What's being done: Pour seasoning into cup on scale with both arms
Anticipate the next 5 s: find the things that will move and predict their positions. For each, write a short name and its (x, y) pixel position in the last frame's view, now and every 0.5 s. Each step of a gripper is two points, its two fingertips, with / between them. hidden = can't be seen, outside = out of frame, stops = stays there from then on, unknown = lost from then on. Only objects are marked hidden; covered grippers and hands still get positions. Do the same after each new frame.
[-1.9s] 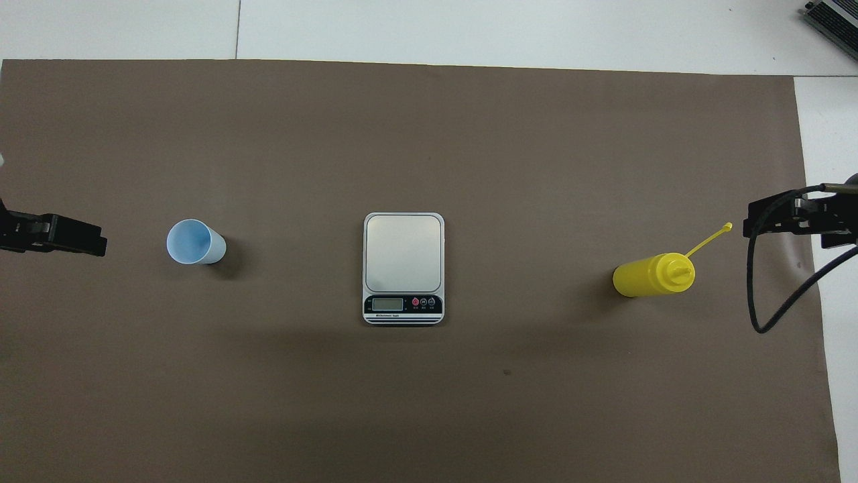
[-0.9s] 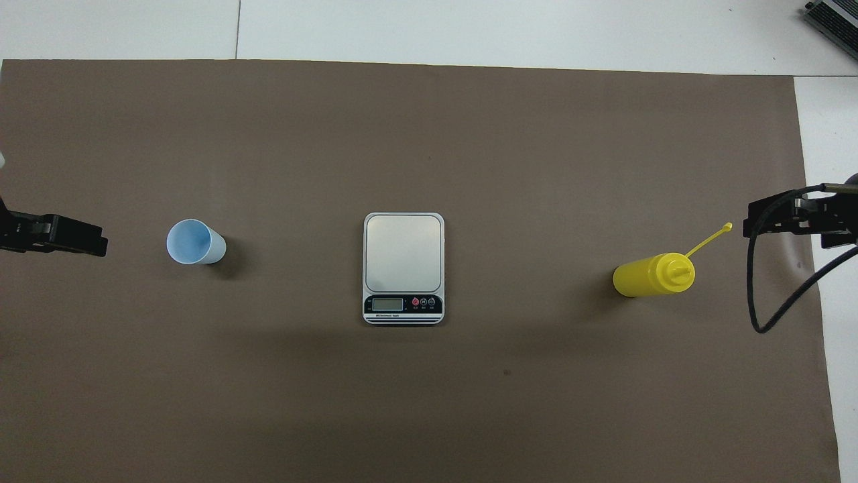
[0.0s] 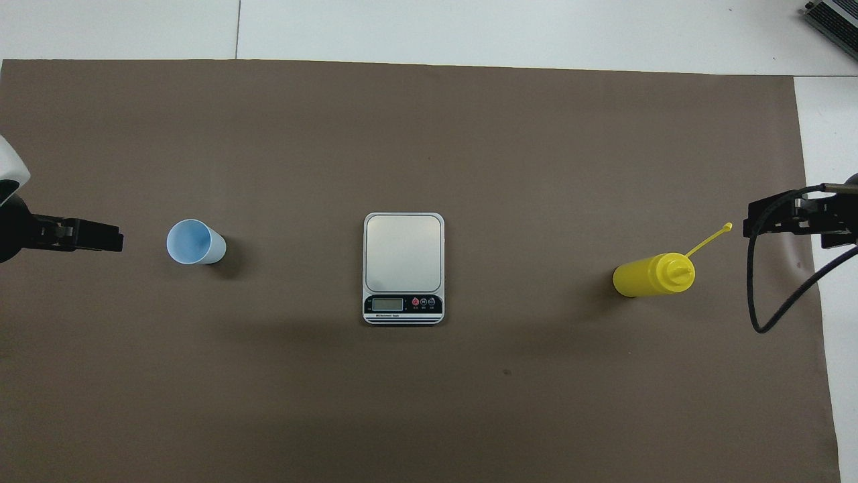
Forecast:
light blue cup: (196, 243) (196, 243) (196, 243) (196, 243) (196, 243) (198, 250) (185, 240) (223, 228) (296, 224) (358, 234) (393, 244)
robot's left gripper: (116, 239)/(44, 237) (147, 238)/(84, 242) (181, 238)/(128, 252) (176, 235)/(126, 254) (189, 248)/(141, 266) (181, 255)/(162, 263) (161, 245)/(158, 246) (179, 229)/(176, 230) (283, 232)/(281, 233) (336, 239)/(334, 240) (382, 251)/(380, 252)

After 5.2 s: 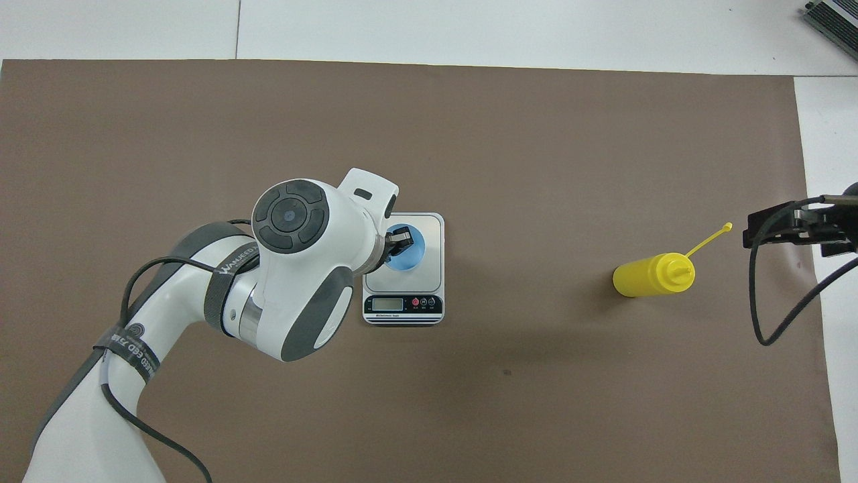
robot's left gripper: (384, 253)/(382, 254) (389, 263)/(387, 264) (390, 263)/(387, 264) (400, 251)/(360, 266) (339, 222)/(285, 238) (231, 208)/(171, 219) (134, 223)/(70, 225) (112, 228)/(39, 226) (109, 228)/(36, 225) (96, 234)/(20, 231) (99, 235)/(23, 232)
robot's right gripper: (824, 247)/(749, 239) (818, 246)/(745, 240) (810, 248)/(739, 242) (806, 245)/(735, 241) (805, 245)/(734, 241) (802, 251)/(732, 251) (785, 266)/(727, 283) (769, 268)/(732, 302) (732, 273)/(707, 315) (701, 272)/(680, 313) (668, 259)/(646, 298)

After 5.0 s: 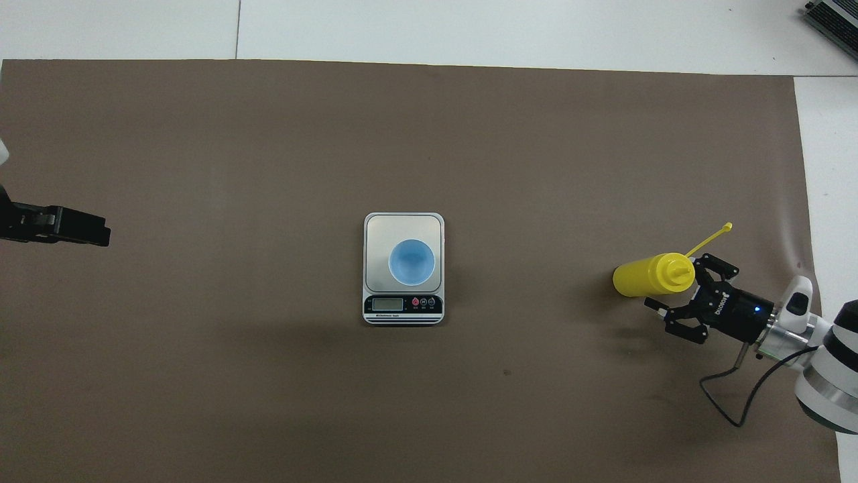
yellow squeeze bottle: (654, 275) (652, 272) (647, 262) (639, 239) (613, 224) (567, 219) (519, 225) (500, 233) (505, 231) (496, 229) (489, 227)
robot's right gripper: (666, 258)/(644, 297) (646, 246)/(626, 284) (630, 244)/(615, 273) (620, 229)/(610, 248) (595, 212)/(584, 232) (554, 207)/(544, 230) (537, 214)/(532, 239) (515, 213)/(512, 238) (501, 212)/(508, 235) (503, 203)/(514, 225) (488, 201)/(501, 223)

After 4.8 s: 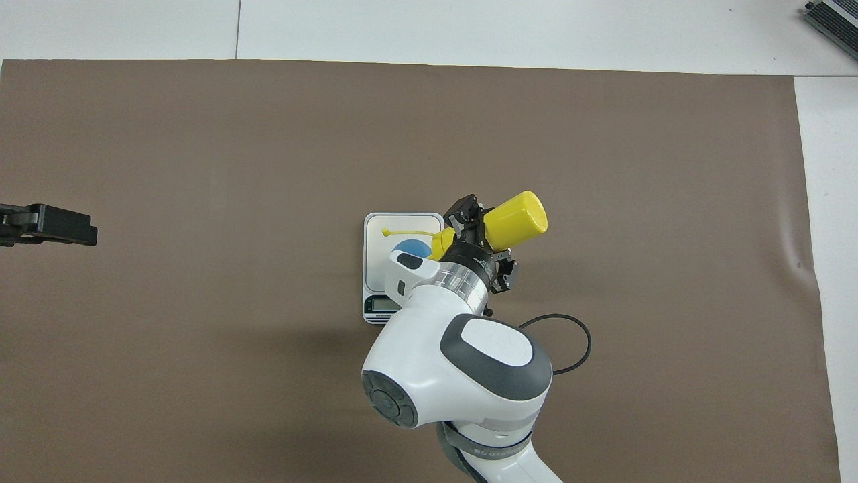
yellow squeeze bottle: (491, 228) (486, 225) (484, 221) (498, 214) (538, 213) (604, 199) (659, 197) (685, 216) (681, 224) (650, 226) (635, 230)
robot's right gripper: (491, 206)/(504, 227) (487, 199)/(501, 220) (483, 197)/(496, 219) (502, 187)/(508, 212) (532, 192)/(532, 219) (608, 183)/(604, 213) (652, 187)/(644, 215) (677, 210)/(668, 236) (650, 214)/(640, 237) (631, 210)/(621, 231) (610, 218)/(601, 237)

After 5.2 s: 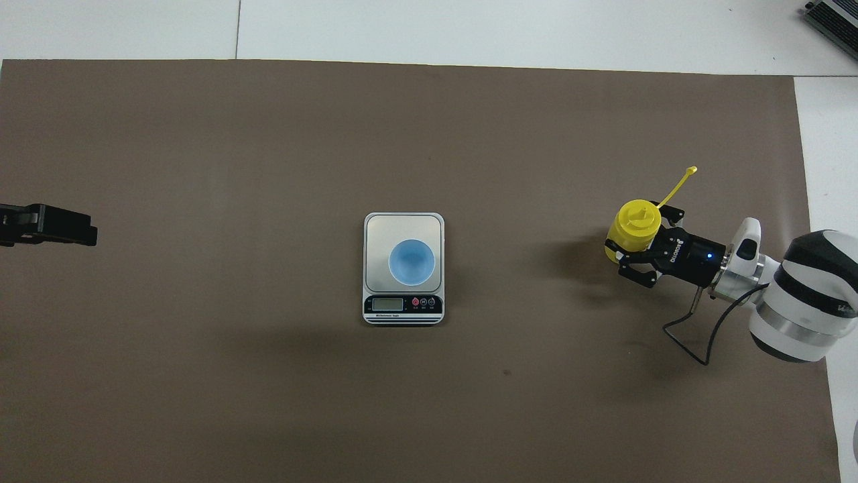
robot's right gripper: (611, 216)/(601, 238) (630, 206)/(610, 249) (655, 229)/(639, 273) (721, 220)/(705, 266) (765, 215)/(738, 253) (799, 217)/(755, 235) (821, 216)/(761, 211) (850, 214)/(779, 201) (841, 233)/(759, 219) (830, 241)/(750, 227) (807, 241)/(732, 227)

